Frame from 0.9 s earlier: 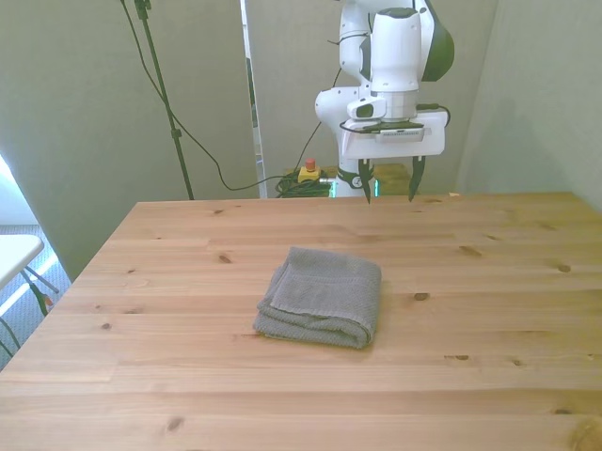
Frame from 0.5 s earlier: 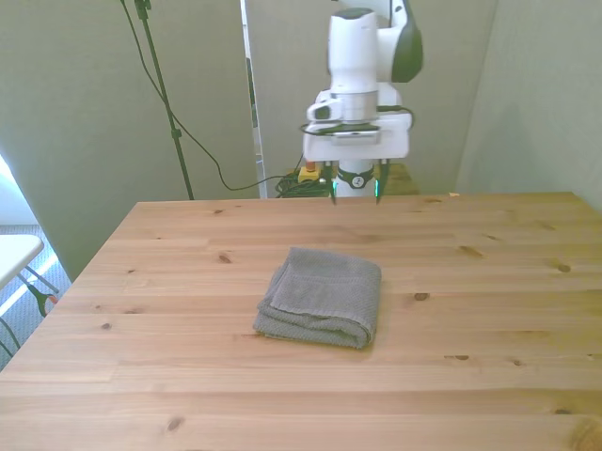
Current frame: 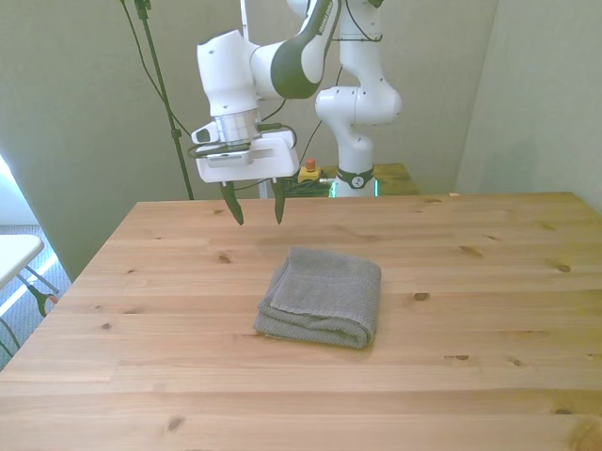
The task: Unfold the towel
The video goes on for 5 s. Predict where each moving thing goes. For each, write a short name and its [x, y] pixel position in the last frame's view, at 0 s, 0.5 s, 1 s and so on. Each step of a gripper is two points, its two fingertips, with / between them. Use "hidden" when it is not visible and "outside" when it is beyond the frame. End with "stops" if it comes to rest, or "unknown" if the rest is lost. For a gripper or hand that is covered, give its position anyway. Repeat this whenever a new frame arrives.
gray towel: [322, 298] [322, 298] [322, 298] [322, 298] [323, 299] [324, 300] [325, 296] [332, 290] [366, 301] [391, 304] [394, 310]
gripper: [247, 219]/[282, 218] [245, 253]/[280, 243] [282, 255]/[315, 237] [284, 261]/[316, 243] [287, 266]/[319, 248] [293, 263]/[314, 251] [302, 241]/[307, 238] [355, 217]/[355, 217] [422, 224]/[422, 224] [456, 235]/[456, 235] [449, 241]/[455, 227]

